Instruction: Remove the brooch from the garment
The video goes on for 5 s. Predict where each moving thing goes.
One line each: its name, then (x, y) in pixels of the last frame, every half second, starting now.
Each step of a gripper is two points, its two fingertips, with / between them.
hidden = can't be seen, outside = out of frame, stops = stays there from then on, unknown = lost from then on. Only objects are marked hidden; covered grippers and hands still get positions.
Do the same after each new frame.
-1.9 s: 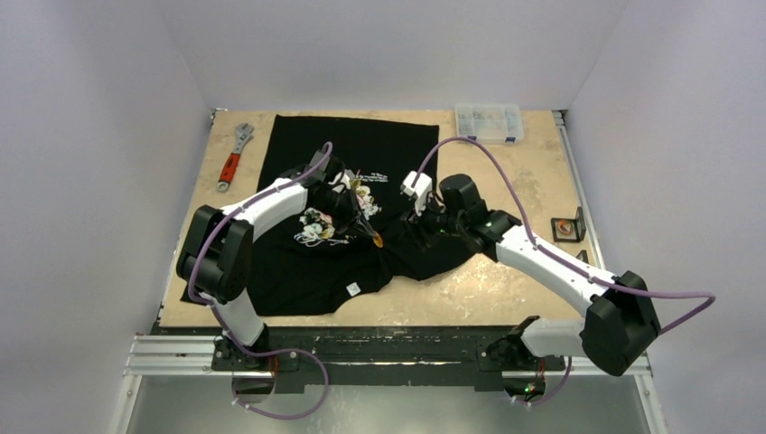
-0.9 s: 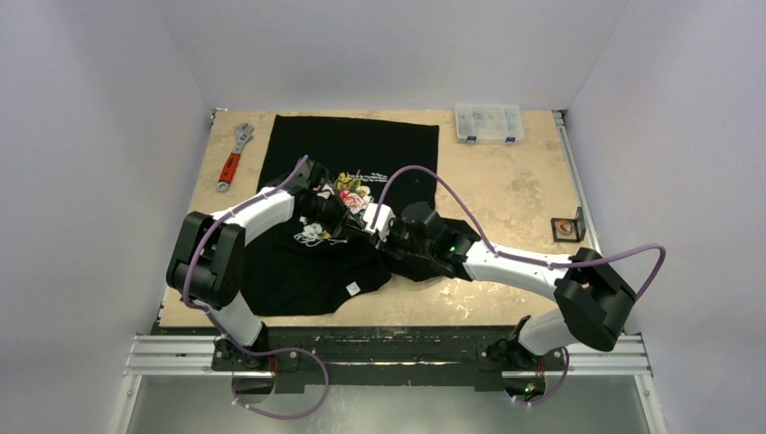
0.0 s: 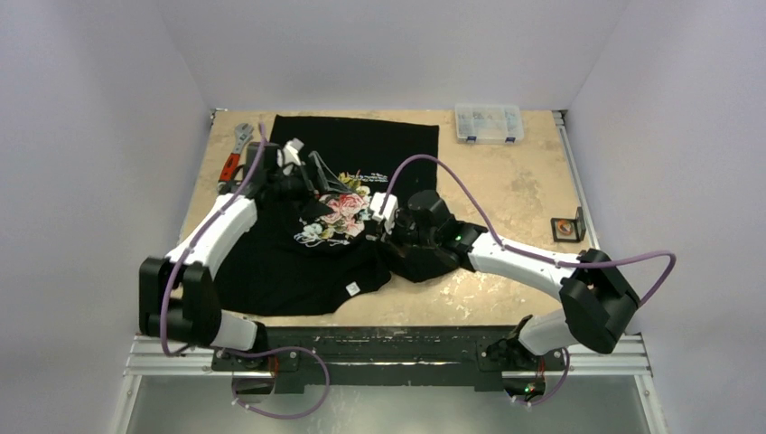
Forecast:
round orange brooch: (371, 237) (369, 232) (371, 229) (373, 225) (373, 223) (377, 220) (380, 217) (387, 223) (393, 223) hidden hidden
robot's left gripper: (336, 211)/(352, 192) (337, 207)/(347, 220) (365, 215)/(369, 229) (372, 221)/(374, 230) (377, 226)/(378, 230) (379, 222)/(380, 224) (376, 217)/(381, 224) (358, 206)/(369, 219) (348, 205)/(364, 224) stops
robot's right gripper: (376, 239)/(376, 239) (376, 229)/(376, 229) (376, 231)/(376, 231) (378, 228)/(378, 228) (377, 227)/(377, 227) (381, 223)/(381, 223) (383, 219)/(383, 219) (391, 223)/(391, 223) (405, 216)/(405, 216) (415, 217)/(415, 217) (426, 179)/(426, 179)

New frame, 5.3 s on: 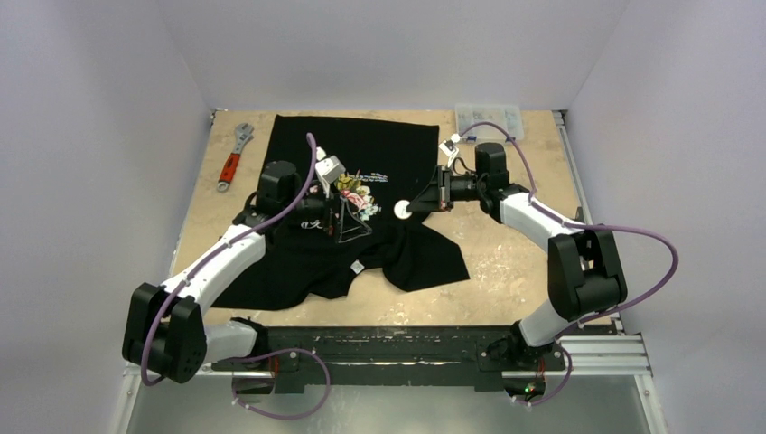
robot's left gripper: (359, 210)/(371, 229) (380, 204)/(390, 216) (394, 202)/(402, 211) (397, 200)/(404, 208) (397, 204)/(403, 209) (398, 202)/(402, 206) (399, 204)/(403, 206) (403, 207)/(403, 207) (402, 210)/(402, 210) (400, 204)/(400, 204) (400, 204)/(400, 204)

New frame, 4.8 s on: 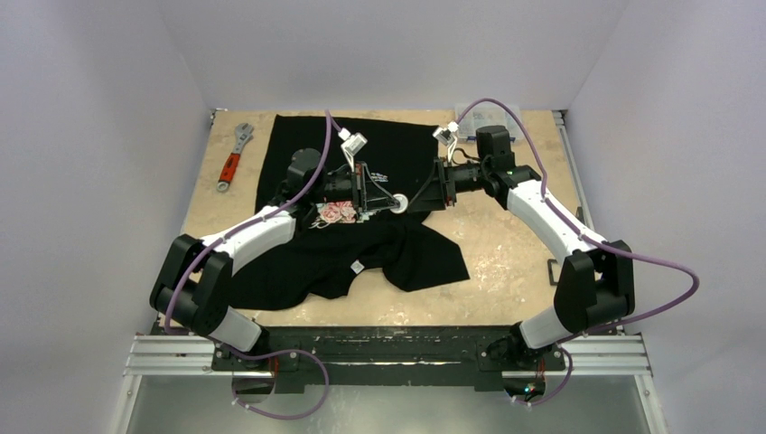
robot's left gripper: (400, 203)/(400, 203) (400, 204)/(400, 204) (400, 204)/(400, 204) (401, 202)/(401, 202) (385, 195)/(388, 201) (394, 203)/(399, 209) (399, 202)/(401, 205) (402, 202)/(403, 203) (403, 201)/(404, 202) stops

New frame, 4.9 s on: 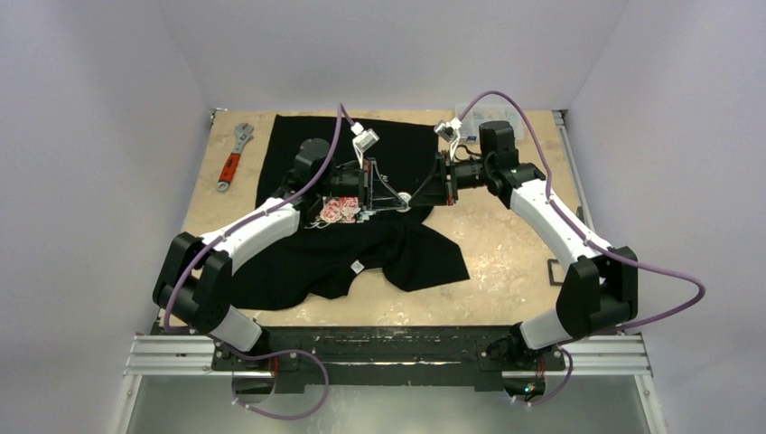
round orange brooch: (403, 203) (404, 207) (402, 212) (422, 219) (490, 228) hidden hidden hidden hidden (563, 272) (563, 272)
robot's left gripper: (407, 205)/(407, 205) (409, 211)/(409, 211) (405, 209)/(407, 214) (369, 190)/(382, 201) (359, 197)/(374, 210) (358, 197)/(373, 211) (358, 194)/(372, 208) (358, 196)/(372, 210) (357, 199)/(372, 212) (356, 203)/(371, 216) (302, 216)/(321, 235)
robot's right gripper: (408, 203)/(408, 203) (409, 209)/(409, 209) (408, 211)/(408, 211) (424, 218)/(424, 218) (497, 230)/(497, 230) (560, 260)/(560, 260) (566, 262)/(566, 262) (568, 269)/(568, 269) (563, 271)/(570, 269) (545, 264)/(566, 258) (465, 238)/(478, 221)

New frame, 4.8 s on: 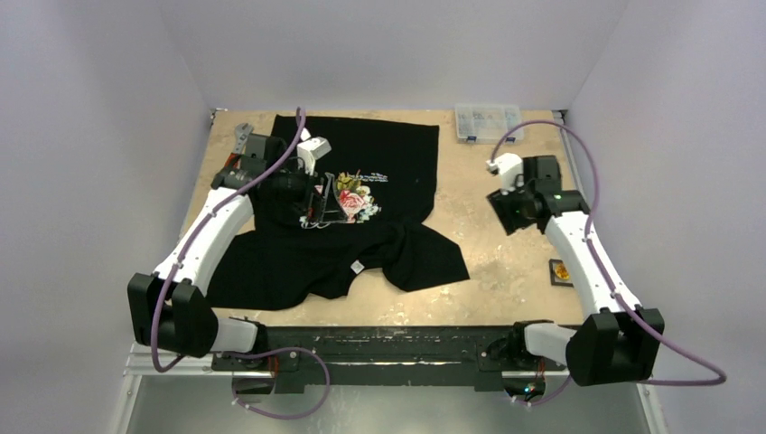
black floral T-shirt: (337, 217) (337, 217) (338, 217) (343, 222) (347, 228) (347, 233) (346, 235) (347, 230) (350, 220) stops
robot's left gripper: (329, 206)/(348, 218) (262, 232)/(282, 250) (243, 233)/(264, 249) (237, 243)/(255, 261) (221, 275)/(233, 291) (191, 281)/(202, 299) (209, 232)/(229, 247) (230, 232)/(250, 245) (227, 224)/(248, 235) (288, 209)/(302, 231) (395, 283)/(396, 301)
robot's right gripper: (505, 223)/(525, 213) (442, 267)/(447, 249) (445, 273)/(446, 270) (482, 295)/(482, 295) (496, 294)/(496, 294) (497, 301)/(495, 285) (441, 221)/(446, 208) (417, 182)/(425, 174) (419, 146)/(427, 136) (429, 154)/(443, 140) (491, 242)/(501, 236)

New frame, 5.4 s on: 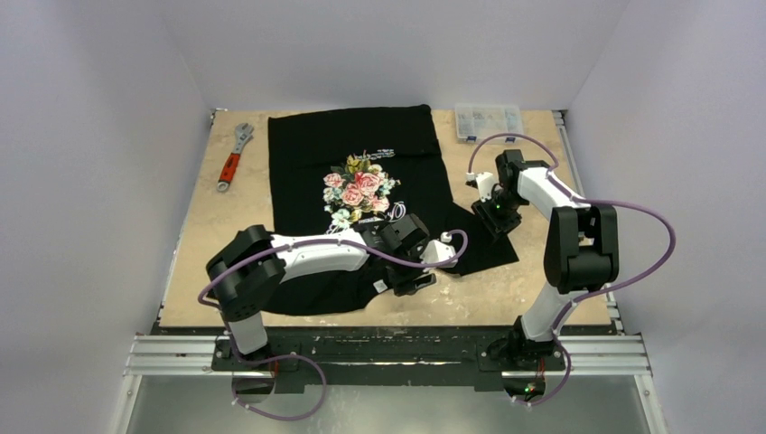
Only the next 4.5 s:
robot's left gripper: (410, 273)/(414, 292) (414, 281)/(414, 281) (407, 301)/(408, 307) (347, 242)/(356, 257) (242, 206)/(272, 215) (240, 217)/(269, 225) (241, 218)/(270, 225) (240, 215)/(269, 223) (242, 217)/(271, 224) (246, 210)/(273, 216)
robot's right gripper: (488, 243)/(498, 238) (492, 256)/(501, 251) (502, 252)/(511, 246) (500, 242)/(514, 232) (479, 196)/(503, 181) (474, 222)/(491, 210) (484, 225)/(486, 223) (465, 236)/(466, 235) (445, 258)/(453, 246) (450, 207)/(463, 202)

